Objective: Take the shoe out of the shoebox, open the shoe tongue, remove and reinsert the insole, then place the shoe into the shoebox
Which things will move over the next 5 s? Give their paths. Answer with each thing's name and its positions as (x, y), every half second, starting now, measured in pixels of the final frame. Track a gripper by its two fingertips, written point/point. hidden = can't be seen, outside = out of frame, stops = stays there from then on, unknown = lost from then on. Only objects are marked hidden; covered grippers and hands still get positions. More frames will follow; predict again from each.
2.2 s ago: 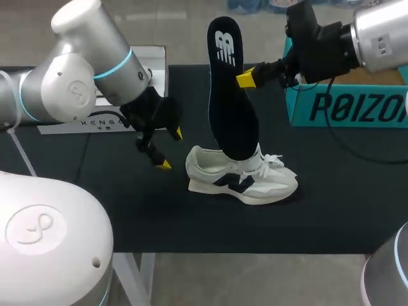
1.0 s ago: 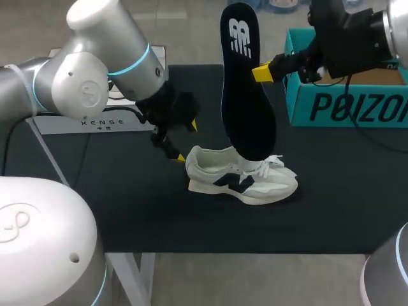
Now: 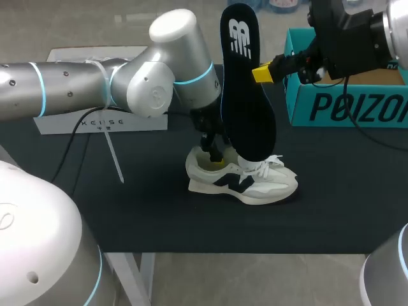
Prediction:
white sneaker: (241, 176) (240, 175) (237, 164) (242, 159) (239, 178) (239, 182) (241, 181) stops
robot's left gripper: (229, 144)/(222, 164) (229, 159)/(228, 162) (229, 145)/(228, 146) (245, 137)/(244, 138) (245, 162)/(244, 162) (253, 166)/(252, 166) (277, 133)/(257, 139) (244, 82)/(215, 100) (228, 79)/(206, 106) (235, 80)/(219, 111) (241, 94)/(233, 123)

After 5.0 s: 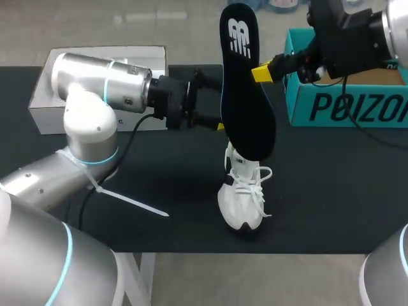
black and blue insole: (245, 85) (272, 84) (292, 94) (292, 112) (276, 111) (262, 108) (256, 111) (256, 114) (254, 115) (252, 117) (249, 115)
robot's left gripper: (241, 94)/(233, 123) (245, 91)/(245, 120) (244, 92)/(244, 121) (247, 102)/(245, 127) (249, 111)/(245, 132) (253, 115)/(249, 134) (248, 121)/(247, 126) (247, 119)/(247, 120) (246, 119)/(246, 120) (244, 117)/(243, 118) (241, 115)/(241, 116)
robot's right gripper: (254, 76)/(254, 75) (264, 74)/(264, 74) (310, 79)/(310, 79) (301, 101)/(301, 101) (282, 98)/(283, 98) (268, 92)/(268, 92) (261, 98)/(261, 98) (263, 99)/(263, 99) (262, 101)/(264, 102) (271, 102)/(286, 105) (291, 93)/(314, 81)

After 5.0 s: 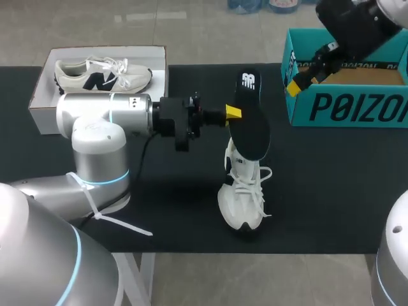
black and blue insole: (249, 115) (249, 114) (248, 110) (246, 105) (243, 92) (240, 86) (237, 83) (237, 83) (237, 85) (233, 87) (232, 86)
robot's left gripper: (241, 115)/(241, 116) (241, 113)/(241, 114) (242, 112)/(242, 113) (237, 102)/(237, 104) (233, 92)/(234, 94) (233, 91)/(233, 93) (229, 85)/(229, 86) (229, 84)/(228, 84) (227, 82)/(227, 82) (223, 80)/(223, 79) (223, 80)/(223, 79)
robot's right gripper: (291, 93)/(314, 81) (301, 96)/(328, 75) (302, 97)/(329, 76) (302, 97)/(329, 75) (302, 97)/(329, 76) (302, 97)/(329, 76) (302, 97)/(329, 76) (302, 97)/(329, 76) (302, 97)/(329, 76) (302, 97)/(330, 76) (291, 96)/(318, 72)

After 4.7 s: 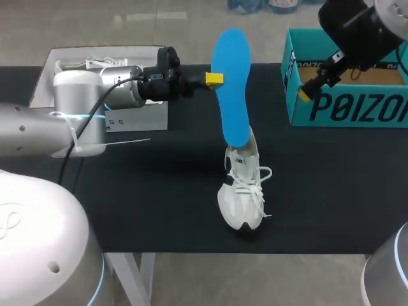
black and blue insole: (232, 86) (232, 86) (230, 92) (225, 94) (215, 83) (213, 85) (213, 87) (214, 82) (215, 83) (208, 96) (204, 105)
robot's left gripper: (223, 79)/(223, 79) (223, 80)/(223, 79) (223, 80)/(223, 79) (213, 94)/(213, 95) (205, 84)/(205, 85) (205, 85)/(204, 86) (203, 85)/(202, 86) (204, 83)/(203, 85) (203, 83)/(203, 85) (200, 92)/(200, 94) (198, 102)/(197, 104)
robot's right gripper: (304, 98)/(331, 76) (289, 92)/(317, 69) stops

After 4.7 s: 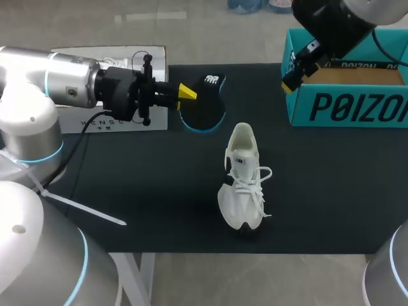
black and blue insole: (204, 105) (204, 105) (205, 104) (211, 93) (227, 76) stops
robot's left gripper: (196, 99)/(196, 100) (197, 100)/(197, 102) (196, 100)/(196, 101) (203, 90)/(203, 91) (219, 77)/(219, 78) stops
robot's right gripper: (287, 90)/(316, 67) (287, 90)/(316, 67) (287, 90)/(316, 67) (287, 90)/(316, 67) (287, 90)/(316, 67) (287, 90)/(316, 67) (293, 85)/(321, 69) (290, 76)/(308, 74) (272, 81)/(282, 84) (250, 86)/(256, 91) (232, 84)/(238, 90)

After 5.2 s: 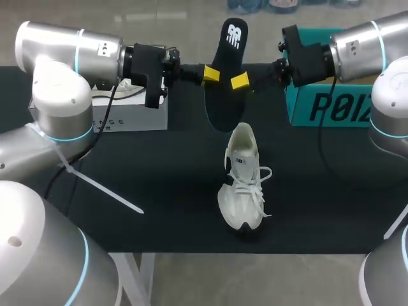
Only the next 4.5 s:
black and blue insole: (227, 76) (227, 76) (227, 76) (229, 77) (232, 79) (236, 80) (239, 81) stops
robot's left gripper: (218, 77)/(218, 78) (218, 77)/(218, 78) (218, 77)/(218, 78) (218, 77)/(218, 78) (219, 76)/(217, 80) (190, 100)/(177, 122) (164, 105)/(149, 139) (163, 95)/(148, 128) (155, 93)/(141, 126) (156, 93)/(141, 126)
robot's right gripper: (232, 84)/(237, 89) (227, 86)/(230, 89) (228, 78)/(231, 83) (232, 84)/(232, 85) (233, 84)/(233, 85) (242, 89)/(242, 90) (244, 90)/(244, 90) stops

